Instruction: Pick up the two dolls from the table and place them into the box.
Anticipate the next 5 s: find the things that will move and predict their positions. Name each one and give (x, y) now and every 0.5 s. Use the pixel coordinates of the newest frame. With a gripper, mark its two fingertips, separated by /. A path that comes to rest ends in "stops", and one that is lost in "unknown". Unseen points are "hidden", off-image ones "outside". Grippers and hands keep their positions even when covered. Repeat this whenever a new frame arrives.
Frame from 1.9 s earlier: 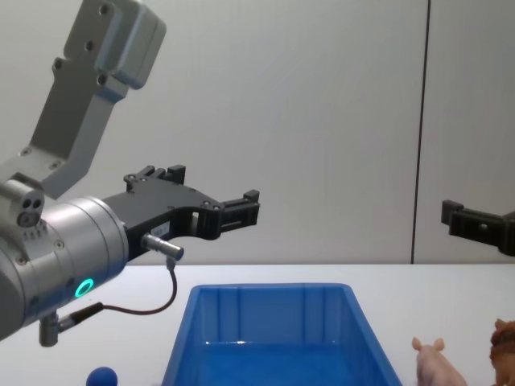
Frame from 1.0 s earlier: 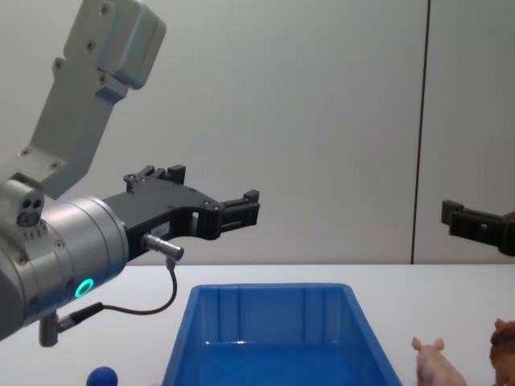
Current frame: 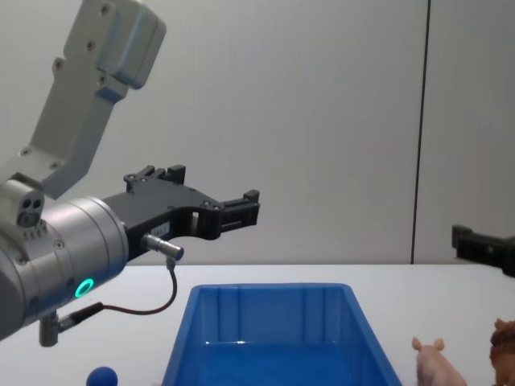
brown toy lion: (511, 364) (511, 364) (511, 364) (511, 364) (502, 364) (497, 320) (448, 263) (370, 274) (283, 342) (246, 341) (247, 341)
right gripper: (457, 239)/(513, 230) (465, 284)/(513, 274) (473, 329)/(513, 317) (481, 371)/(513, 358) (492, 384)/(513, 377) (490, 342)/(513, 335) (440, 283)/(466, 276) (365, 242)/(398, 235) (295, 239)/(349, 231) (295, 250)/(369, 238) (347, 272)/(427, 259)

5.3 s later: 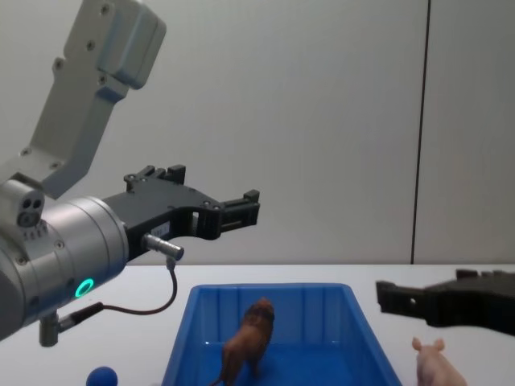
pink toy pig: (439, 373) (439, 373) (439, 373) (438, 367) (434, 335) (430, 303) (338, 336) hidden hidden hidden hidden
left gripper: (179, 175)/(253, 204) (179, 175)/(253, 204) (179, 175)/(253, 204) (179, 175)/(253, 204) (179, 175)/(253, 204) (179, 175)/(253, 204) (179, 175)/(253, 204) (179, 175)/(253, 204) (179, 175)/(253, 204) (179, 175)/(253, 204) (163, 189)/(237, 218)
right gripper: (382, 295)/(464, 281) (392, 328)/(468, 316) (402, 360)/(472, 351) (411, 381)/(473, 374) (412, 354)/(461, 347) (414, 328)/(449, 320) (337, 298)/(382, 289) (280, 283)/(341, 274) (322, 287)/(395, 276) (379, 288)/(459, 276) (406, 287)/(491, 274)

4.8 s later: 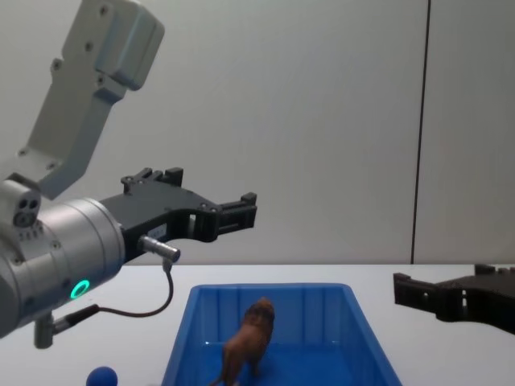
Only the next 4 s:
blue rounded toy: (102, 384) (102, 384) (102, 384) hidden (102, 384) (103, 369) (101, 302) (146, 228) (219, 359)
left gripper: (176, 178)/(251, 207) (136, 220)/(210, 249) (85, 285)/(159, 313) (66, 331)/(134, 360) (81, 362)/(125, 383) (91, 356)/(116, 367) (87, 284)/(111, 293) (133, 211)/(154, 219) (204, 169)/(245, 183)
right gripper: (399, 287)/(483, 275) (411, 287)/(497, 274) (416, 286)/(502, 274) stops

